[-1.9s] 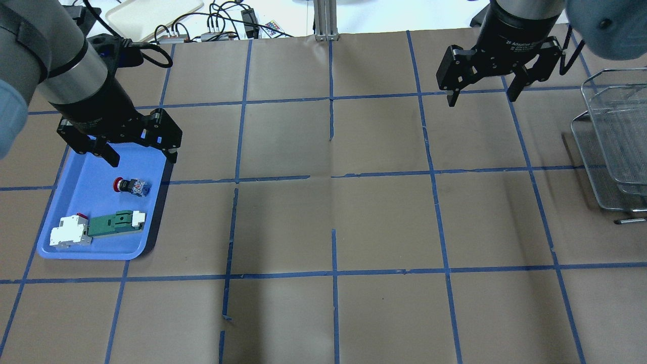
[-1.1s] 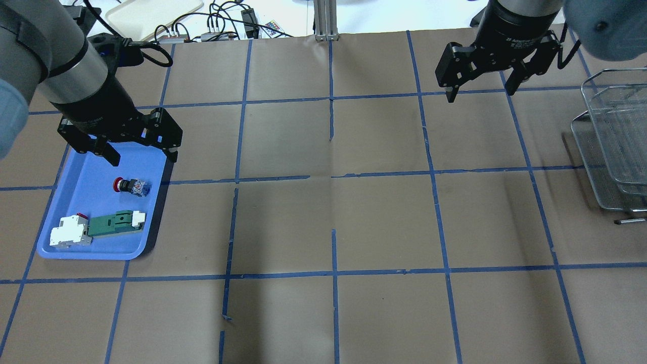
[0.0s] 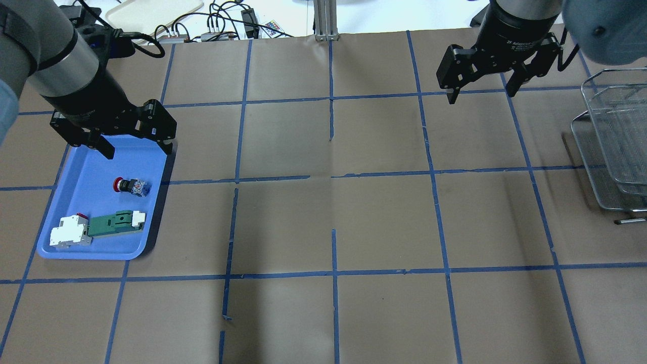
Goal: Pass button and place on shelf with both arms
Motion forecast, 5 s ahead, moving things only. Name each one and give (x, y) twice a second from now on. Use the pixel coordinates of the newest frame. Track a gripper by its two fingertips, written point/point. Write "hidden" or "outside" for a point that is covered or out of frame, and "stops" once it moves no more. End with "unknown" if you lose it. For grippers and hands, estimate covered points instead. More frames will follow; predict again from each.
robot's left gripper: (116, 155)/(169, 150) (82, 159)/(132, 143) (36, 164)/(76, 136) (46, 177)/(73, 143) (68, 176)/(85, 142) (95, 181)/(107, 148) (103, 188)/(115, 156) (108, 195)/(120, 164) (111, 197)/(123, 167) (115, 198)/(126, 171) (120, 193)/(126, 180)

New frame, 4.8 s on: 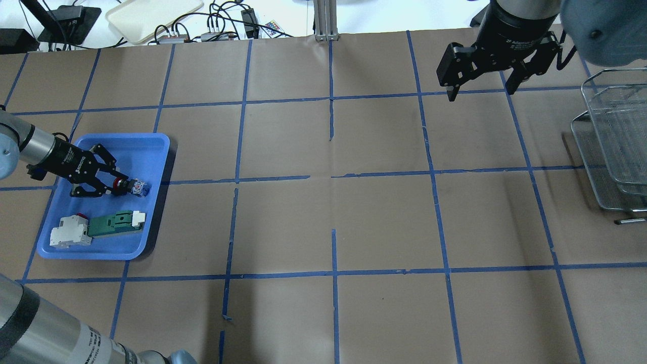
red push button: (131, 187) (130, 188) (162, 169) (198, 148) (234, 127) (302, 121) (356, 122) (388, 128) (402, 131) (409, 130) (411, 127)
robot's left gripper: (119, 195)/(126, 177) (120, 195)/(126, 181) (112, 183)/(118, 169) (139, 153)/(144, 138) (216, 135)/(219, 119) (295, 134)/(294, 117) (346, 137)/(342, 120) (372, 143)/(367, 126) (388, 149)/(383, 131) (391, 147)/(385, 130) (393, 143)/(387, 126)
robot's right gripper: (453, 96)/(507, 90) (453, 96)/(507, 90) (453, 97)/(507, 91) (453, 97)/(507, 91) (453, 97)/(507, 91) (454, 98)/(507, 89) (445, 104)/(493, 91) (425, 105)/(461, 84) (432, 116)/(447, 80) (447, 137)/(448, 97) (445, 138)/(439, 97)

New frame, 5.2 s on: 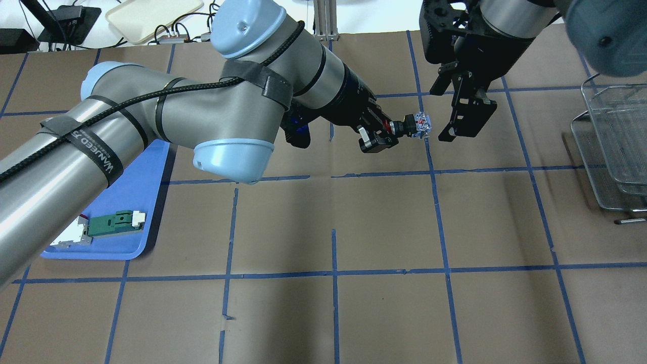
red push button: (411, 126) (411, 126) (412, 126) (412, 127) (412, 127) (412, 127) (411, 125) (418, 124) (473, 110) (567, 102) (623, 102)
robot's left gripper: (393, 143)/(387, 125) (393, 143)/(387, 125) (394, 143)/(388, 125) (394, 143)/(388, 125) (394, 144)/(388, 126) (395, 143)/(388, 125) (398, 141)/(390, 121) (397, 144)/(383, 101) (323, 133)/(323, 90) (212, 139)/(234, 101) (123, 141)/(166, 114)
robot's right gripper: (444, 139)/(436, 96) (439, 146)/(431, 103) (430, 148)/(422, 106) (427, 149)/(420, 108) (425, 150)/(419, 112) (421, 140)/(418, 122) (421, 139)/(418, 120) (423, 137)/(420, 119) (474, 122)/(473, 105) (587, 110)/(586, 94) outside

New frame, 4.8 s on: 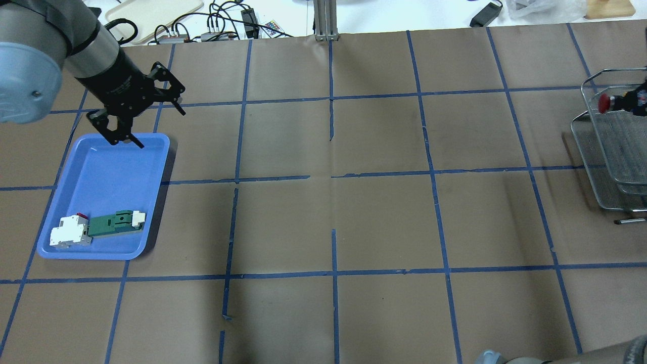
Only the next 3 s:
robot's left gripper: (147, 144)/(183, 113) (101, 140)/(151, 117) (105, 151)/(159, 142) (108, 153)/(161, 149) (114, 153)/(166, 149) (126, 154)/(178, 152) (126, 155)/(179, 154)
robot's right gripper: (639, 110)/(638, 93) outside outside (603, 117)/(606, 78) (464, 112)/(493, 82) (437, 112)/(487, 98) (451, 113)/(505, 104)

